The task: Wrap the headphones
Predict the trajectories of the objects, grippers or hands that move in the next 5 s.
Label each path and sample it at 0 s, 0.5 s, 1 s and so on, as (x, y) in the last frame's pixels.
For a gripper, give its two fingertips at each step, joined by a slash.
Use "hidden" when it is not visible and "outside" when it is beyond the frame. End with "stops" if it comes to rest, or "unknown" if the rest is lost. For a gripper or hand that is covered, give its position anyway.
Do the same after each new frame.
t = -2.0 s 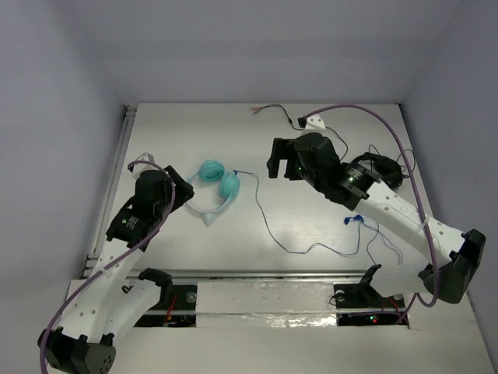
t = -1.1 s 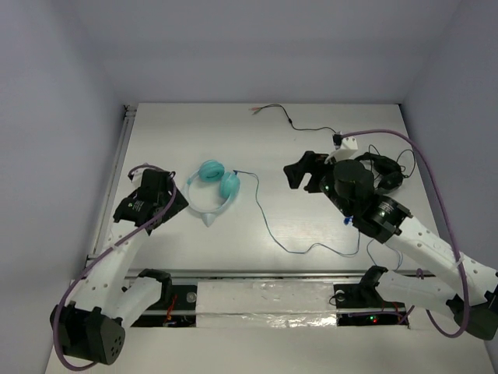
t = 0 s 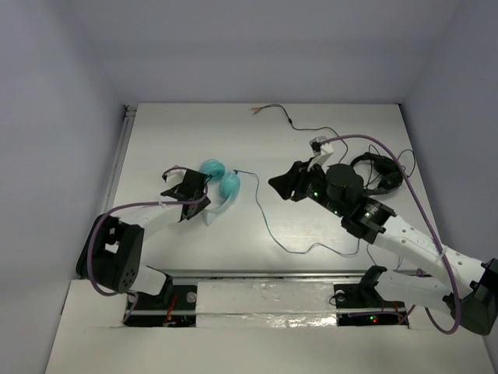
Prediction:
teal cat-ear headphones: (215, 187) (224, 181) (227, 152) (229, 141) (231, 131) (225, 126) (213, 141) (207, 160) (226, 185) (237, 200) (244, 206)
blue headphone cable: (323, 238) (327, 237) (328, 236) (328, 234) (328, 232) (325, 228) (320, 231) (314, 236) (315, 237) (313, 232) (313, 230)
robot's left gripper: (193, 210)/(202, 203) (190, 201)/(193, 200) (194, 153)/(197, 152) (195, 144)/(199, 143) (194, 131)/(197, 131) (196, 131)/(199, 130) (169, 151)/(172, 149) (176, 169)/(179, 168) (198, 187)/(201, 187) (208, 192)/(211, 193) (217, 195)/(220, 195)
robot's right gripper: (269, 179)/(277, 177) (269, 187)/(277, 185) (265, 192)/(281, 188) (262, 194)/(276, 191) (260, 201)/(273, 199) (265, 216)/(265, 216) (259, 229)/(259, 229) (238, 230)/(238, 230) (225, 225)/(225, 225) (249, 187)/(249, 187) (260, 168)/(262, 166)

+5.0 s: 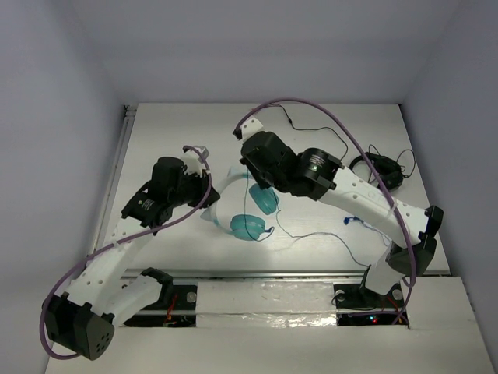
teal cat-ear headphones: (244, 206) (252, 207) (253, 193) (254, 175) (254, 165) (253, 159) (252, 154) (252, 145) (247, 137) (237, 123) (221, 138)
blue headphone cable: (313, 230) (314, 229) (310, 226) (307, 219) (304, 213) (301, 208) (297, 208) (295, 202) (291, 200) (282, 199) (276, 203)
robot's left gripper: (217, 195)/(219, 195) (226, 190)/(228, 191) (230, 176)/(232, 178) (226, 158)/(228, 159) (220, 147)/(223, 147) (222, 148)/(225, 148) (221, 146)/(224, 146) (218, 137)/(221, 137) (215, 132)/(218, 132) (202, 130)/(205, 129) (186, 148)/(190, 146)
robot's right gripper: (259, 169)/(261, 168) (268, 170)/(271, 168) (253, 185)/(260, 179) (243, 196)/(249, 190) (261, 182)/(273, 179) (270, 148)/(292, 153) (286, 160)/(298, 163) (272, 201)/(286, 198) (275, 215)/(279, 214) (270, 232)/(270, 232) (262, 234)/(262, 234)

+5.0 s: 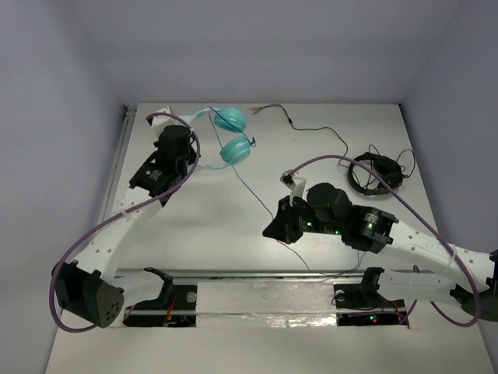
teal cat-ear headphones: (221, 138) (241, 175) (248, 204) (255, 205) (262, 196) (268, 171) (264, 137) (240, 118) (231, 153) (244, 195) (254, 216)
blue headphone cable: (276, 203) (289, 218) (289, 216) (290, 211) (291, 207) (294, 194) (285, 171) (258, 153) (249, 176) (258, 205) (269, 213)
robot's left gripper: (186, 148)/(190, 146) (206, 175)/(209, 175) (217, 197)/(221, 198) (223, 199)/(226, 200) (229, 184)/(232, 185) (232, 160)/(236, 161) (225, 133)/(228, 133) (201, 119)/(204, 117) (195, 160)/(199, 158) (211, 197)/(214, 197) (222, 206)/(226, 207)
robot's right gripper: (262, 234)/(262, 234) (255, 209)/(255, 209) (265, 169)/(265, 169) (283, 157)/(283, 157) (279, 167)/(279, 167) (260, 179)/(262, 178) (260, 208)/(261, 207) (248, 245)/(248, 245) (256, 240)/(256, 240) (255, 214)/(255, 214) (274, 184)/(274, 184)

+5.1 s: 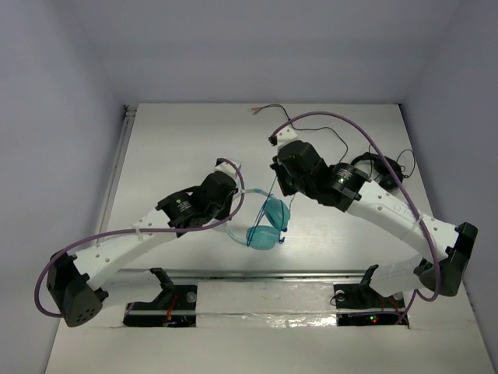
teal cat-ear headphones: (257, 219) (262, 215) (270, 193) (274, 170) (275, 167) (274, 167) (275, 167) (274, 167) (278, 166) (273, 156) (264, 143)
blue headphone cable: (272, 213) (276, 208) (280, 196) (283, 175) (285, 173) (284, 172) (285, 172) (284, 172) (288, 170) (281, 164) (270, 155)
robot's left gripper: (226, 206)/(229, 207) (231, 203)/(234, 204) (235, 181)/(239, 182) (236, 159)/(240, 160) (237, 158)/(241, 158) (236, 157)/(239, 157) (236, 157)/(240, 158) (236, 157)/(240, 158) (241, 155)/(244, 156) (239, 150)/(242, 150) (224, 133)/(227, 133)
robot's right gripper: (281, 177)/(281, 177) (293, 174)/(294, 174) (271, 181)/(274, 180) (265, 192)/(268, 190) (272, 191)/(274, 190) (274, 192)/(281, 190) (266, 197)/(274, 194) (267, 193)/(273, 191) (266, 192)/(273, 191) (269, 191)/(269, 191) (257, 217)/(257, 217)

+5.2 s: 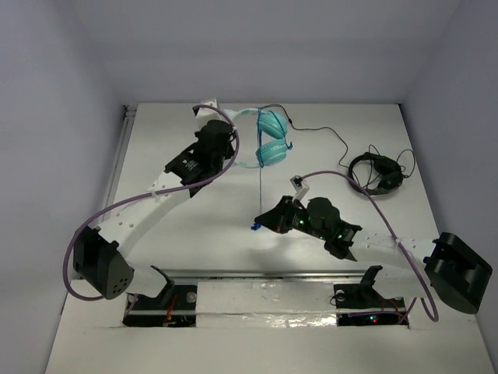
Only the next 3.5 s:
teal cat-ear headphones: (261, 137) (263, 176) (266, 188) (267, 193) (268, 198) (268, 201) (266, 193) (263, 184)
blue headphone cable: (265, 152) (266, 180) (269, 189) (269, 195) (270, 202) (270, 206) (267, 199) (264, 192)
robot's left gripper: (223, 141)/(227, 140) (229, 179)/(232, 179) (234, 193)/(237, 192) (237, 195)/(240, 194) (234, 202)/(238, 202) (235, 198)/(238, 197) (236, 182)/(240, 181) (230, 165)/(245, 162)
robot's right gripper: (254, 220)/(254, 220) (245, 200)/(245, 200) (254, 183)/(254, 183) (258, 176)/(259, 177) (252, 165)/(260, 170) (273, 152)/(273, 152) (303, 169)/(303, 169) (298, 172)/(319, 179)

